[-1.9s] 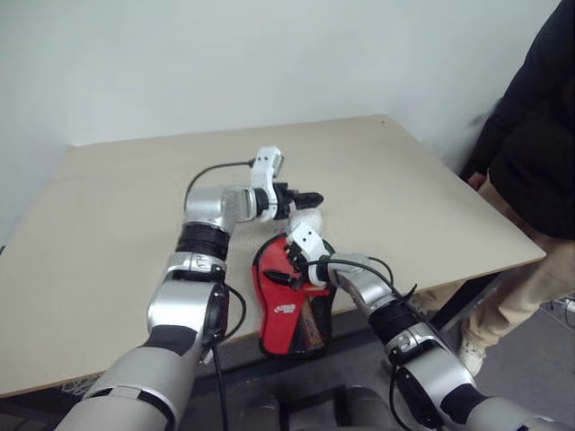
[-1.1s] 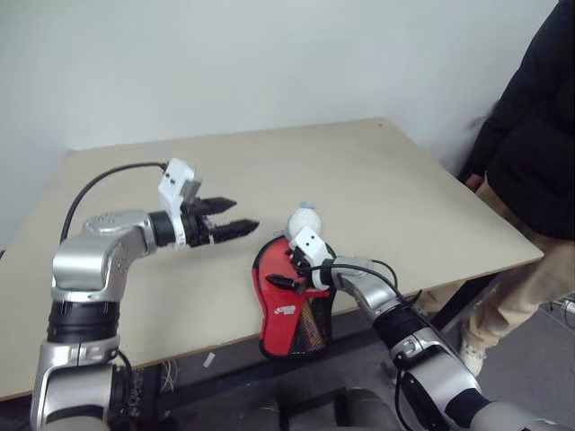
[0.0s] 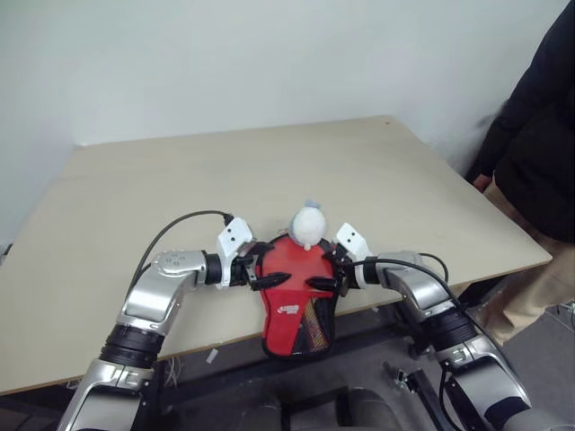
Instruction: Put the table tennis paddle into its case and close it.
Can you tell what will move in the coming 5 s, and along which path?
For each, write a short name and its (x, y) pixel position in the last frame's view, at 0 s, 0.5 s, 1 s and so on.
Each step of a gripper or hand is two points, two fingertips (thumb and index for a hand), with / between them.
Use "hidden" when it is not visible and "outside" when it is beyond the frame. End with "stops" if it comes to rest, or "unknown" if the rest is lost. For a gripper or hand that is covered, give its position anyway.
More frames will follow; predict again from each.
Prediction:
left gripper: (292, 275)/(275, 246) (308, 282)/(291, 251) (310, 279)/(291, 250) (312, 275)/(292, 248) (314, 272)/(295, 247) stops
right gripper: (305, 281)/(322, 256) (322, 276)/(337, 251) (321, 258)/(337, 234) (317, 242)/(335, 220) (311, 227)/(332, 205) (302, 209)/(325, 190) (286, 220)/(308, 201) (287, 233)/(309, 212) (292, 229)/(306, 214) (293, 223)/(303, 212) (296, 219)/(304, 208)

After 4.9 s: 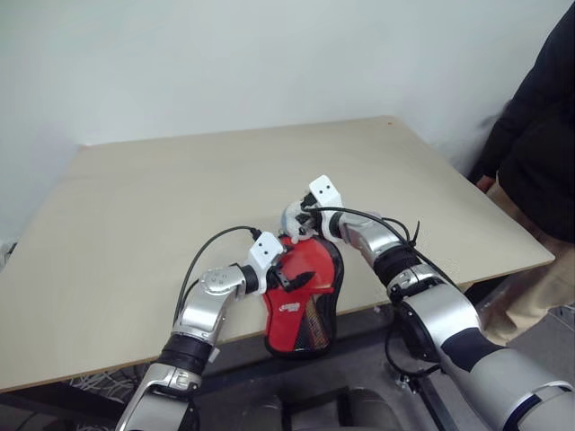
blue and white plush keychain: (299, 221) (305, 219) (322, 217) (340, 219) (359, 224) (372, 233) (379, 254) (377, 285) (376, 312) (368, 345) (369, 372)
right gripper: (295, 217)/(303, 207) (301, 223)/(307, 209) (317, 224)/(322, 208) (338, 226)/(340, 210) (358, 224)/(363, 213) (369, 231)/(377, 219) (376, 254)/(386, 241) (374, 286)/(384, 270) (373, 316)/(382, 297) (367, 351)/(376, 330) (370, 381)/(377, 355)

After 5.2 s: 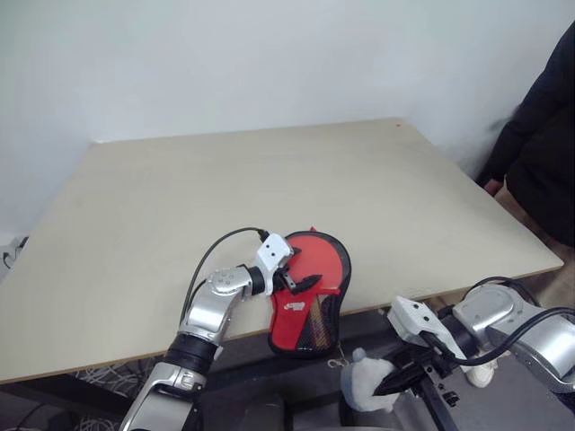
red and black paddle case: (308, 290) (308, 290) (308, 290) (308, 290) (305, 290) (304, 290) (303, 286) (304, 258) (311, 235) (311, 240) (311, 245)
blue and white plush keychain: (369, 383) (346, 364) (323, 356) (314, 354) (336, 354) (349, 355) (339, 361) (325, 341) (352, 331) (349, 331) (346, 331)
left gripper: (323, 276)/(302, 250) (322, 274)/(301, 249) (321, 274)/(301, 248) (321, 274)/(300, 248) (289, 266)/(269, 240) (273, 260)/(250, 238) (271, 259)/(247, 238) (271, 262)/(247, 241) (270, 264)/(245, 244) stops
right gripper: (372, 393)/(377, 365) (362, 371)/(361, 334) (357, 332)/(353, 292) (339, 259)/(356, 237) (333, 261)/(351, 242) (325, 264)/(340, 252) (332, 251)/(339, 248) (331, 221)/(337, 214) (336, 205)/(340, 194) (332, 203)/(341, 188) (327, 202)/(341, 182)
bystander's hand: (491, 196)/(484, 192) (489, 195)/(482, 191) (489, 195)/(482, 191) (490, 195)/(482, 191) (487, 193)/(480, 189) (486, 193)/(479, 189) (485, 192)/(477, 188) (480, 191)/(473, 187) (479, 190)/(472, 187) stops

